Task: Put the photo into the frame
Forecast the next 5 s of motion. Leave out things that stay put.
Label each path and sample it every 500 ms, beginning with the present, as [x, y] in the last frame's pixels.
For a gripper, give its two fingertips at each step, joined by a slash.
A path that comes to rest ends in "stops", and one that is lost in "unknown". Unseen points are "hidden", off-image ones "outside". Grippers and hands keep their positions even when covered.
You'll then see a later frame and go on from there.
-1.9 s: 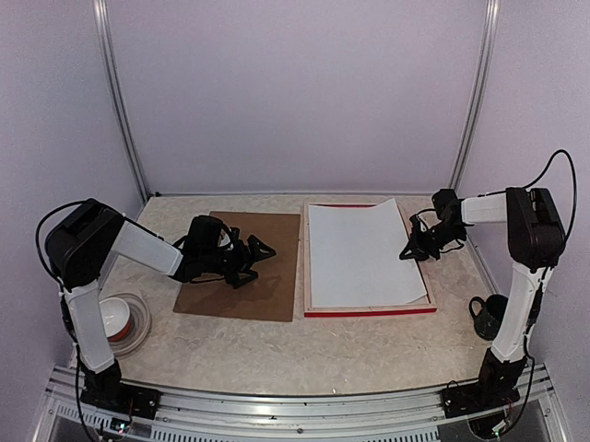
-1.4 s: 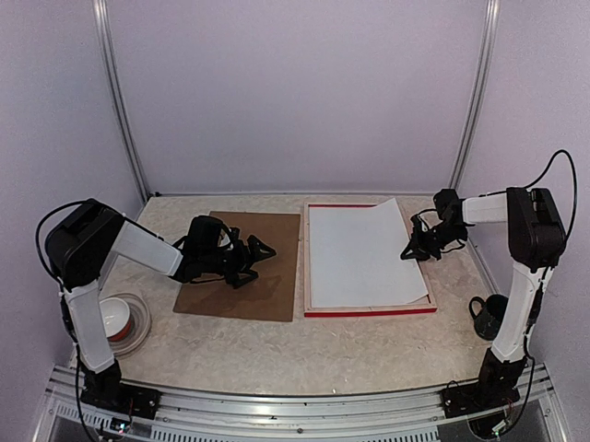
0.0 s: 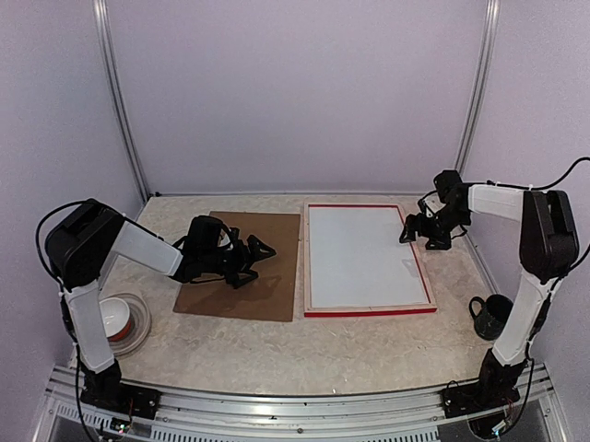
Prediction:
robot's left gripper: [256, 274]/[273, 253] [244, 272]/[264, 251] [210, 254]/[232, 232] [177, 270]/[199, 247] [175, 276]/[198, 253] [178, 275]/[200, 253] [179, 274]/[200, 252] [182, 272]/[202, 250] [189, 273]/[208, 251] stops
robot's right gripper: [400, 240]/[425, 247] [398, 228]/[425, 235] [345, 221]/[372, 225] [275, 235]/[307, 235] [260, 253]/[293, 253] [265, 269]/[299, 270] [259, 272]/[294, 276] [259, 272]/[292, 279] [247, 240]/[276, 251] [253, 273]/[288, 279] [260, 275]/[295, 281]

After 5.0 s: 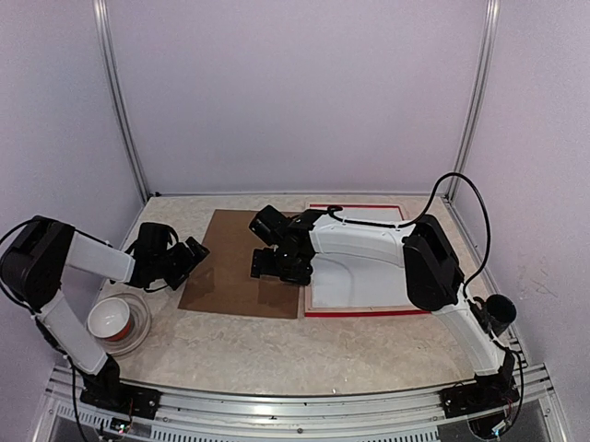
brown backing board: [248, 262] [248, 262] [248, 262] [247, 261] [244, 259] [234, 242] [220, 227] [225, 227] [209, 243] [218, 234] [229, 238]
robot's left gripper: [188, 274]/[208, 251] [188, 274]/[208, 251] [188, 274]/[208, 252] [189, 274]/[208, 252] [186, 273]/[206, 252] [184, 274]/[205, 252] [198, 271]/[215, 248] [212, 276]/[226, 253] [209, 282]/[223, 258] [198, 282]/[213, 257] [195, 275]/[208, 249]
robot's right gripper: [259, 275]/[294, 281] [278, 280]/[313, 286] [273, 268]/[306, 277] [268, 259]/[299, 271] [266, 254]/[294, 267] [248, 209]/[271, 223] [218, 181]/[235, 193] [205, 191]/[221, 204] [186, 227]/[202, 237] [221, 250]/[241, 260] [239, 239]/[263, 246]

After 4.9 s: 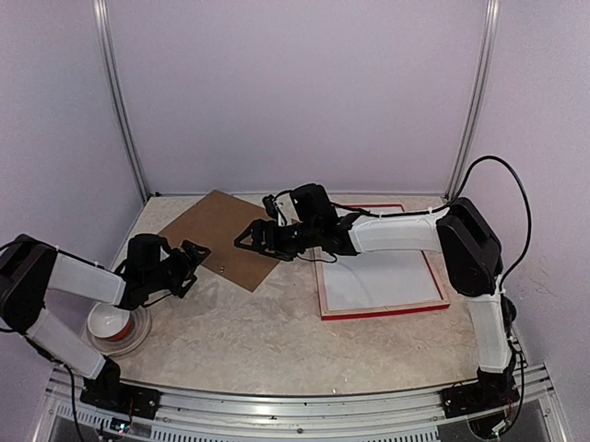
white photo sheet: [370, 255] [370, 255] [373, 254] [382, 252] [387, 251] stops
red wooden picture frame: [371, 258] [371, 258] [374, 257] [382, 255] [387, 254] stops
brown backing board: [229, 238] [229, 238] [229, 238] [229, 238] [231, 243] [234, 251] [231, 256] [227, 260] [227, 262] [228, 266] [234, 268]
robot's left gripper: [195, 276]/[208, 250] [196, 264]/[206, 236] [217, 236]/[225, 209] [229, 249]/[244, 224] [228, 255]/[247, 233] [230, 269]/[251, 250] [214, 278]/[239, 259] [186, 273]/[212, 252] [182, 295]/[209, 273] [180, 292]/[206, 271] [178, 289]/[204, 268]
robot's right gripper: [237, 243]/[260, 251] [256, 210]/[286, 210] [275, 245]/[305, 246] [284, 241]/[313, 246] [297, 227]/[325, 234] [291, 226]/[316, 232] [285, 235]/[309, 237] [273, 245]/[296, 246] [274, 249]/[297, 250] [276, 259]/[298, 265] [280, 263]/[299, 280]

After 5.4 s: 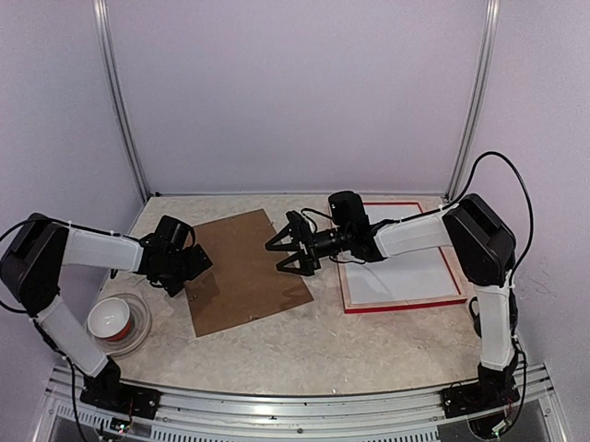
brown backing board: [240, 270] [241, 270] [241, 270] [241, 270] [239, 270] [239, 267] [239, 264] [252, 255] [280, 253] [324, 259] [330, 261]
robot's left gripper: [184, 286]/[209, 265] [184, 285]/[209, 264] [180, 286]/[205, 263] [179, 283]/[203, 261] [181, 280]/[205, 258] [182, 279]/[205, 257] [182, 278]/[206, 256] [190, 275]/[213, 253] [230, 265]/[256, 248] [271, 260]/[295, 243] [275, 264]/[298, 246]
robot's right gripper: [268, 247]/[278, 267] [281, 230]/[301, 243] [284, 245]/[306, 257] [279, 244]/[297, 258] [278, 245]/[292, 263] [279, 239]/[292, 260] [279, 231]/[291, 252] [280, 208]/[288, 231] [320, 209]/[329, 230] [364, 239]/[380, 258] [367, 244]/[386, 261]

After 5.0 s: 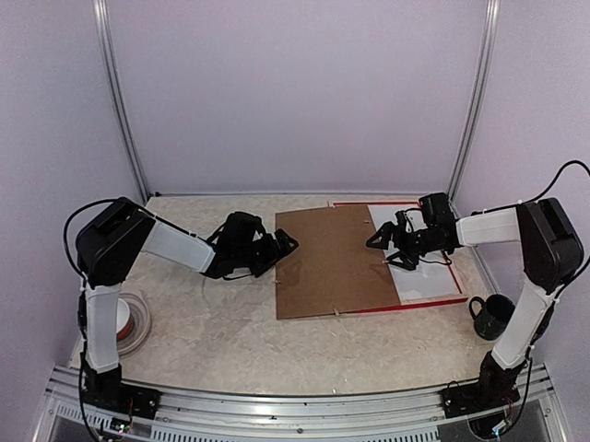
white photo sheet: [389, 251] [389, 251] [389, 251] [389, 251] [389, 251] [389, 251] [389, 251] [378, 251] [352, 254] [325, 260] [321, 261]
red wooden picture frame: [389, 253] [389, 253] [389, 253] [389, 253] [389, 253] [389, 253] [389, 253] [378, 253] [352, 256] [325, 262] [321, 262]
brown backing board: [330, 261] [337, 263] [337, 263] [337, 263] [337, 263] [337, 263] [337, 263] [326, 265] [296, 268] [265, 269] [260, 269]
robot's left gripper: [275, 264]/[298, 247] [282, 269]/[304, 251] [282, 269]/[304, 251] [282, 269]/[304, 251] [282, 269]/[304, 251] [281, 269]/[303, 250] [278, 269]/[299, 250] [269, 267]/[290, 247] [228, 269]/[251, 248] [191, 278]/[213, 254] [192, 276]/[214, 253]
robot's right gripper: [367, 244]/[386, 261] [379, 247]/[402, 262] [376, 240]/[400, 253] [369, 244]/[394, 255] [366, 250]/[391, 260] [402, 217]/[428, 231] [425, 229]/[449, 245] [415, 226]/[435, 241] [379, 232]/[401, 244] [355, 241]/[379, 252] [357, 209]/[380, 221]

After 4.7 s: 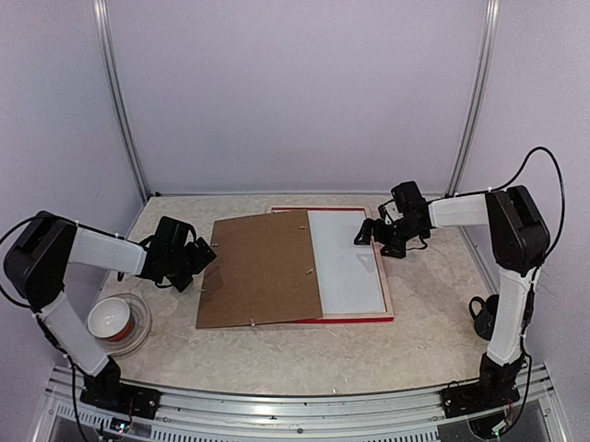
brown backing board: [260, 269] [260, 269] [260, 269] [259, 268] [257, 267] [257, 268] [270, 263] [290, 258] [307, 256] [324, 254] [324, 241]
robot's left gripper: [191, 278]/[213, 254] [194, 274]/[215, 252] [196, 273]/[216, 252] [199, 272]/[218, 251] [200, 273]/[219, 252] [200, 273]/[219, 252] [199, 275]/[219, 254] [201, 276]/[221, 254] stops
robot's right gripper: [356, 241]/[381, 252] [340, 219]/[361, 230] [314, 241]/[331, 252] [302, 248]/[314, 259] [299, 250]/[301, 253] [299, 248]/[299, 248] [315, 246]/[315, 246] [341, 233]/[341, 233] [365, 239]/[365, 239] [371, 235]/[371, 235] [374, 223]/[374, 223]

